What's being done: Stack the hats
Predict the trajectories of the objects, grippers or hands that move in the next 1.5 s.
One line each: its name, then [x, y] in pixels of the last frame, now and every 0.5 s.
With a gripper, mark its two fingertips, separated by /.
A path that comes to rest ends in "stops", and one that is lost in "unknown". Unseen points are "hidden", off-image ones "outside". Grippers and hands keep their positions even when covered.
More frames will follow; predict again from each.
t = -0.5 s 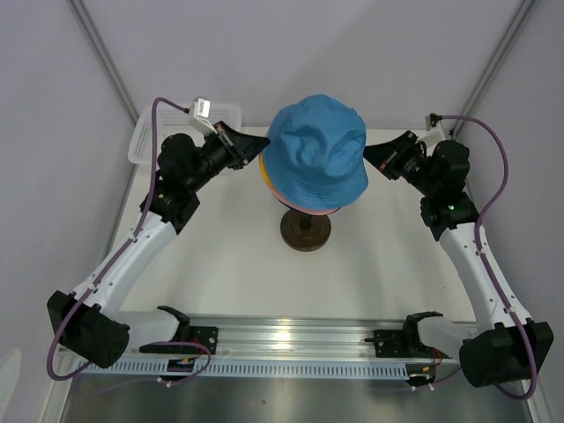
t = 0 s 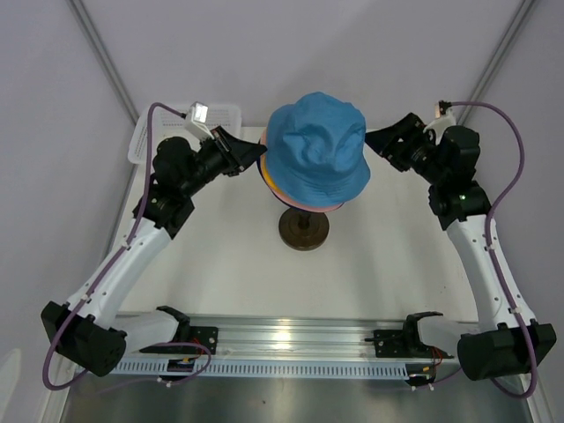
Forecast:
robot's left gripper: [262, 148]/[265, 147] [215, 131]/[240, 126] [187, 154]/[219, 149] [171, 200]/[201, 192]
robot's right gripper: [364, 135]/[377, 145] [409, 120]/[433, 137] [403, 162]/[429, 179] [412, 171]/[440, 186]

